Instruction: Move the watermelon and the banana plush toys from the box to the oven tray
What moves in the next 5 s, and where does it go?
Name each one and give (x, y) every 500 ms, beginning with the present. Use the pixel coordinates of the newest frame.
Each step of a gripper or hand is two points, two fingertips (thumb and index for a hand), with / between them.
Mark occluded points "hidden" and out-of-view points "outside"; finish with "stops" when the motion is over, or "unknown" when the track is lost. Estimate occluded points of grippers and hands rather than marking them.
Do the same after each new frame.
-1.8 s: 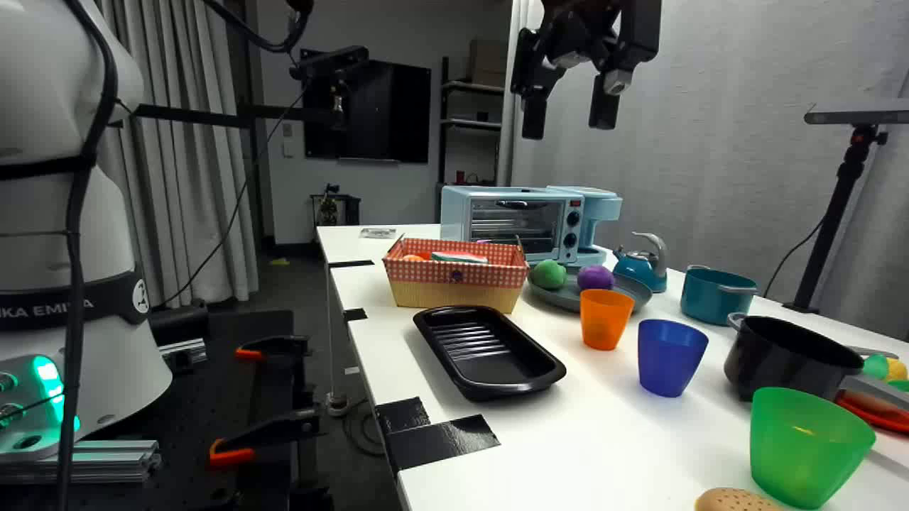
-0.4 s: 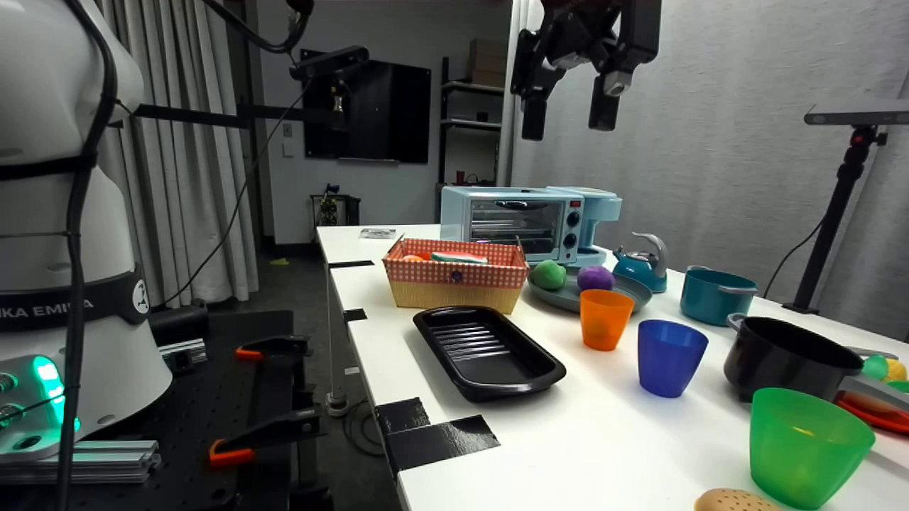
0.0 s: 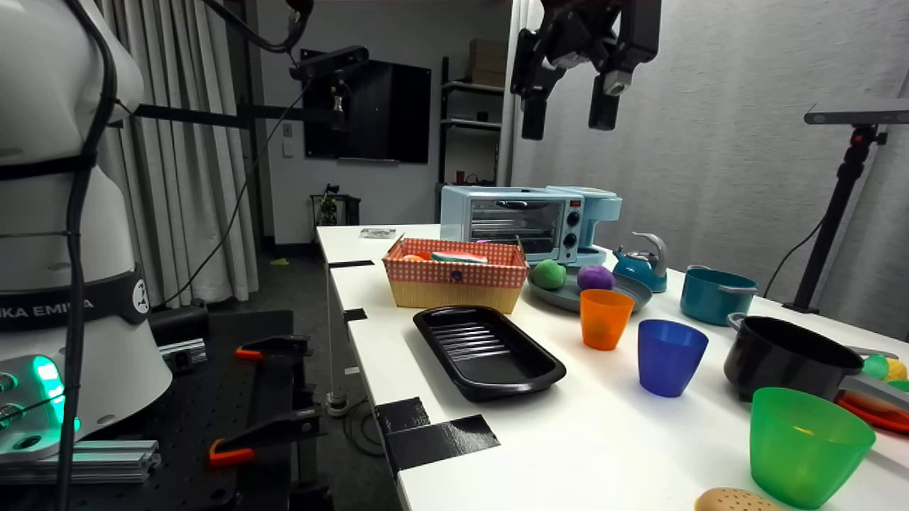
gripper: (599, 132)/(534, 142) (591, 136)/(529, 145) (566, 150)/(509, 155) (533, 165)/(483, 166) (518, 175)/(470, 173) (507, 184)/(457, 179) (489, 193)/(439, 186) (471, 194)/(422, 186) (461, 190)/(414, 184) (453, 193)/(407, 189) (456, 205)/(412, 199)

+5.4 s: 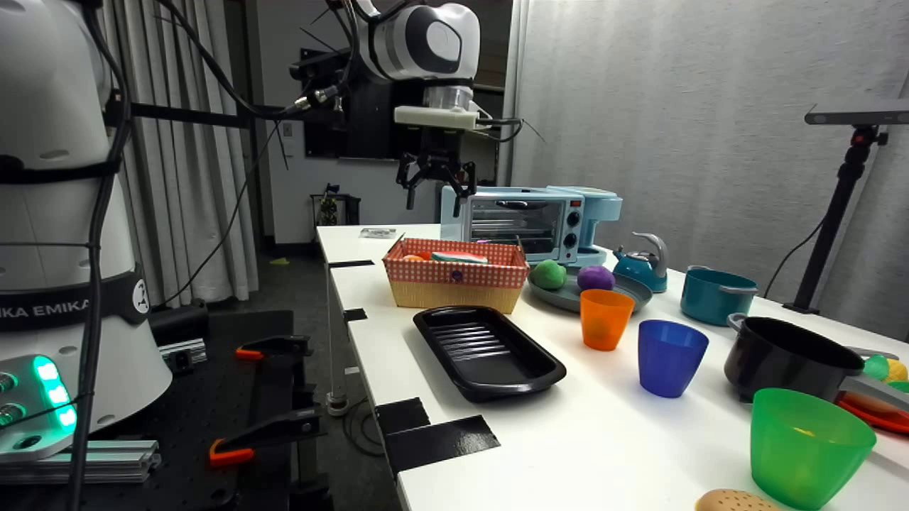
watermelon slice plush toy: (457, 264) (457, 264) (457, 264) (457, 264) (457, 264) (458, 263) (461, 258) (470, 239) (486, 220) (497, 223) (498, 240)
human hand: outside outside (128, 126)/(146, 125) (134, 132)/(157, 134) (136, 136)/(156, 143) (130, 139)/(143, 145) (112, 131)/(125, 141) outside outside outside outside
gripper: (455, 216)/(413, 209) (454, 228)/(414, 220) (461, 243)/(423, 233) (471, 256)/(433, 247) (483, 263)/(446, 255) (476, 276)/(449, 268) (468, 272)/(460, 270) (478, 247)/(472, 246) (494, 228)/(488, 228) (506, 234)/(499, 233) (505, 253)/(498, 252)

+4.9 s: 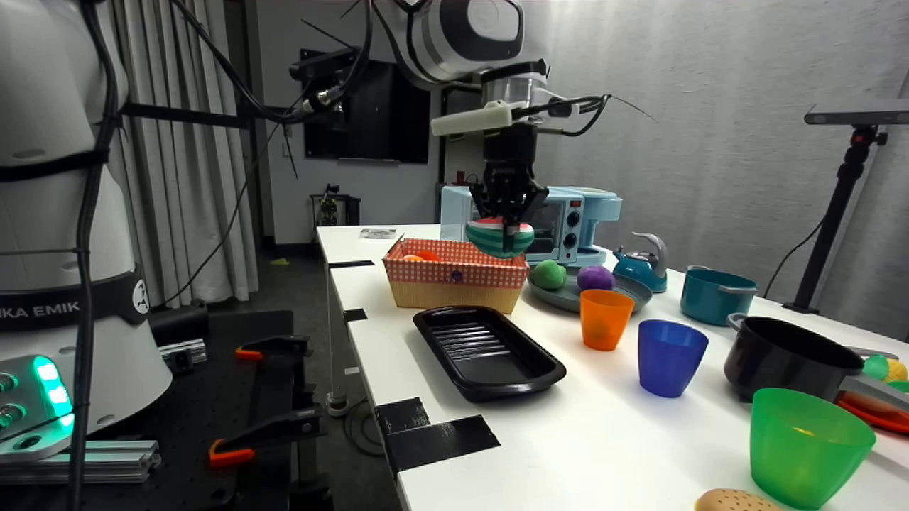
watermelon slice plush toy: (498, 237) (488, 255) (482, 299) (486, 337) (494, 345) stops
human hand: outside outside outside outside outside outside outside outside (119, 125)/(138, 126) (127, 136)/(151, 140) (130, 143)/(155, 150)
gripper: (506, 250)/(499, 249) (493, 270)/(487, 268) (488, 278)/(469, 272) (497, 274)/(456, 262) (499, 262)/(457, 252) (503, 232)/(460, 227) (498, 217)/(455, 215) (490, 225)/(448, 222) (483, 240)/(442, 235) (484, 258)/(444, 250) (491, 270)/(454, 260)

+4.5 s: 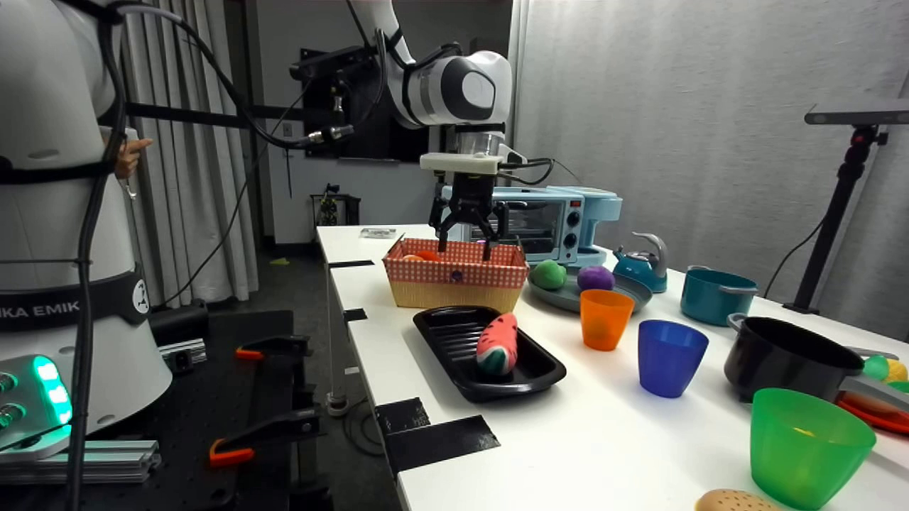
peeled banana plush toy: hidden hidden hidden hidden hidden hidden hidden (469, 225) (475, 224) (472, 243) (481, 267)
human hand: (128, 136)/(152, 141) (130, 143)/(156, 150) (129, 149)/(154, 158) (121, 152)/(144, 160) (115, 153)/(135, 160) outside outside outside outside outside outside
gripper: (485, 259)/(444, 251) (492, 270)/(455, 261) (494, 281)/(462, 270) (490, 290)/(461, 278) (482, 293)/(467, 287) (477, 285)/(475, 284) (473, 253)/(472, 252) (483, 216)/(481, 215) (489, 213)/(487, 213) (485, 233)/(483, 233) (486, 247)/(483, 247)

